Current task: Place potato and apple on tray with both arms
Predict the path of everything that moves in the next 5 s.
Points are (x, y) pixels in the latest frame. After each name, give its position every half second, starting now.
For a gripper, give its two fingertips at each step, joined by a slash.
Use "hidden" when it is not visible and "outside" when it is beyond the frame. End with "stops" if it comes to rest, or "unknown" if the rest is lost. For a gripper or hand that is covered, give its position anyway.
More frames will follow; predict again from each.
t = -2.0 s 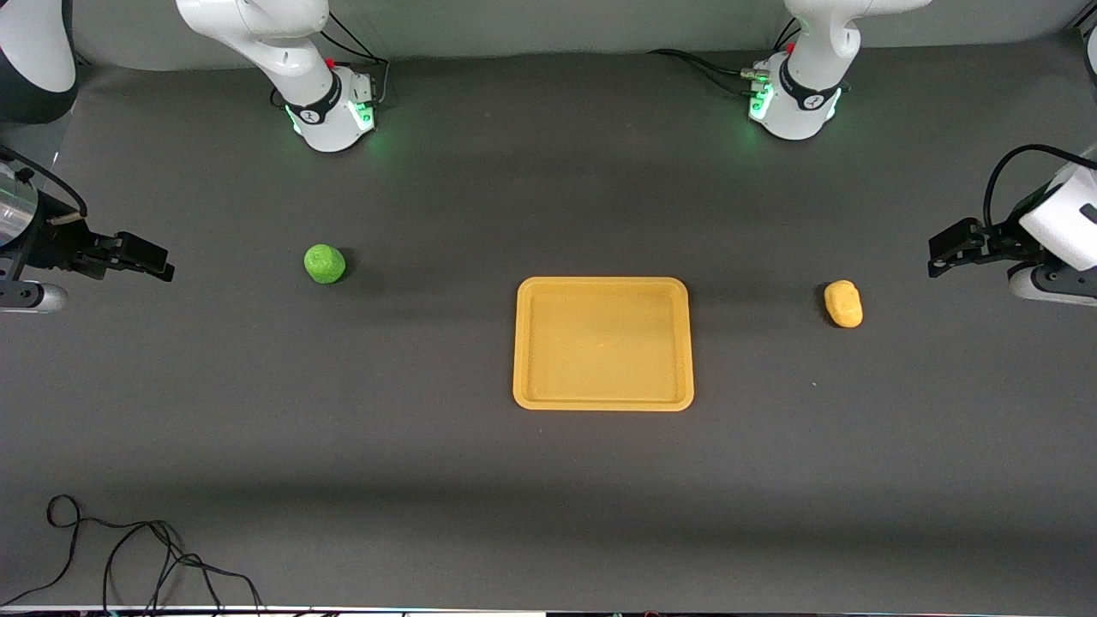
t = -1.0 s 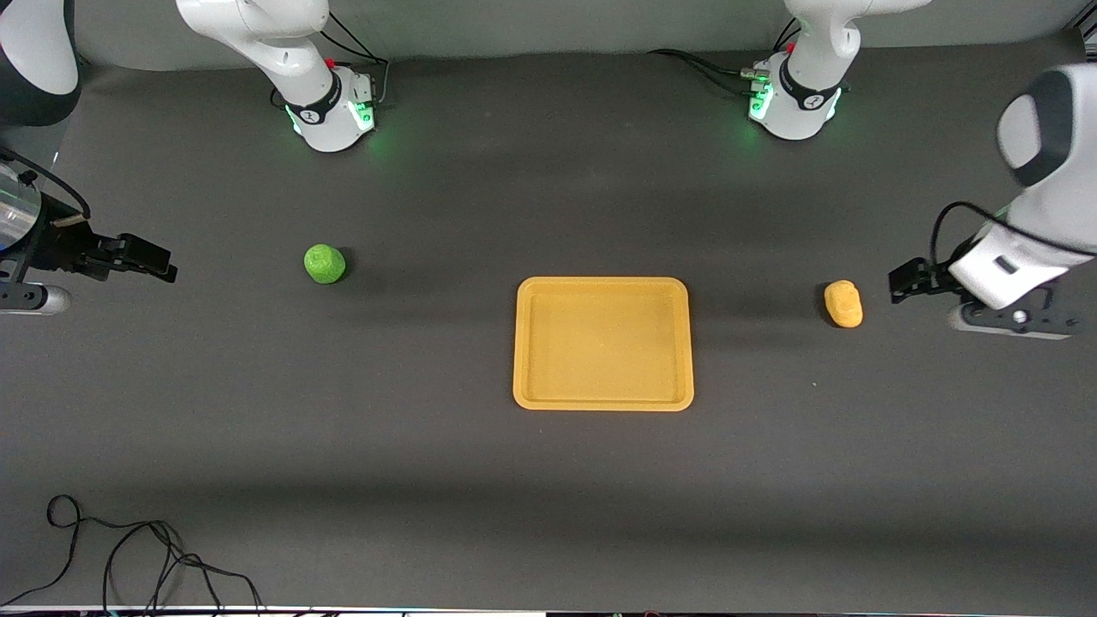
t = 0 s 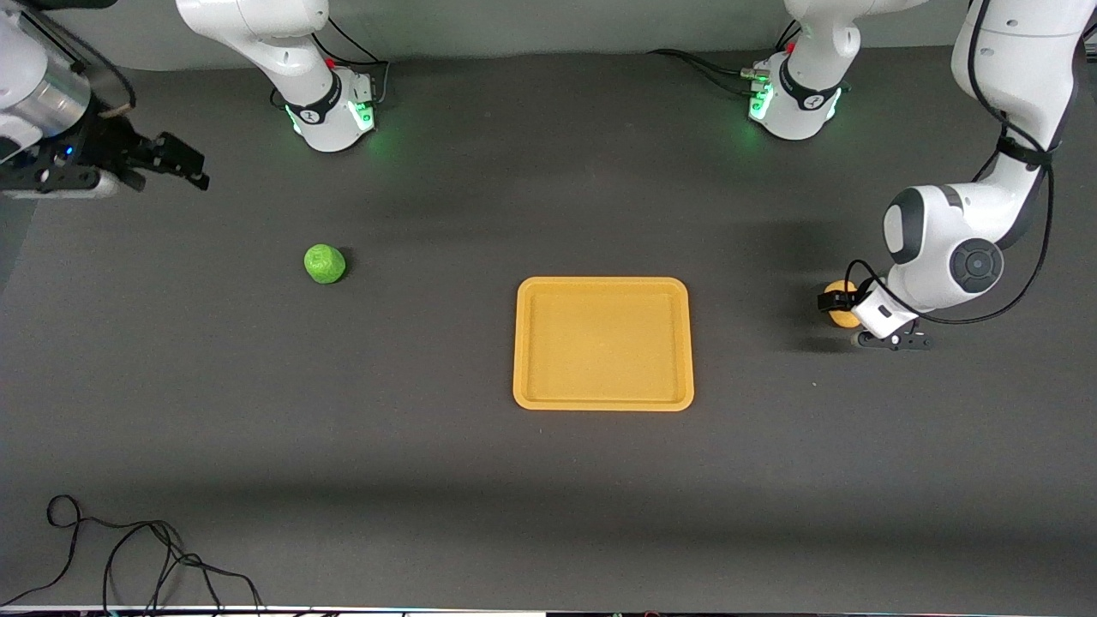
green apple: (324, 264) (324, 264) (324, 264) (324, 264) (324, 264) (325, 264) (322, 265) (283, 264) (254, 255) (397, 275) (533, 296)
yellow potato: (843, 303) (817, 312) hidden hidden hidden (650, 362) (641, 363) (636, 372) stops
robot's left gripper: (823, 307)/(866, 309) (821, 311)/(850, 312) (696, 342)/(727, 343) (661, 345)/(690, 347) (650, 341)/(689, 344) (654, 346)/(703, 349) (760, 323)/(818, 328) (852, 285)/(914, 297) (928, 269)/(997, 284) (943, 284)/(1017, 297) (914, 272)/(985, 283)
robot's right gripper: (148, 184)/(206, 183) (202, 155)/(256, 154) (230, 187)/(280, 187) (268, 233)/(313, 233) (291, 257)/(333, 258) (305, 265)/(345, 266) (312, 265)/(341, 264) (277, 263)/(309, 262) (203, 260)/(244, 257) (318, 331)/(362, 328) (518, 291)/(560, 294)

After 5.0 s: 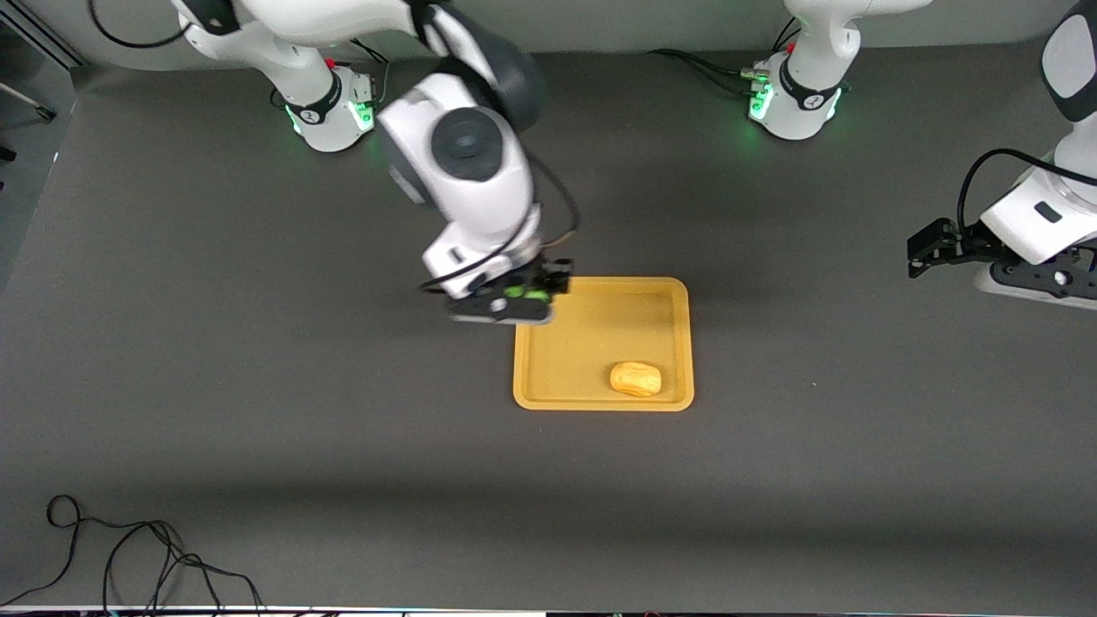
green apple: (530, 295) (571, 315) (571, 344) (564, 361) stops
robot's right gripper: (507, 294)/(549, 297) (573, 305)/(609, 308) (547, 350)/(580, 356) (544, 361)/(576, 366) (543, 358)/(585, 365) (517, 335)/(570, 345) (380, 312)/(443, 317) (211, 294)/(276, 294) (125, 287)/(188, 288) (106, 286)/(168, 287) (104, 285)/(167, 285)

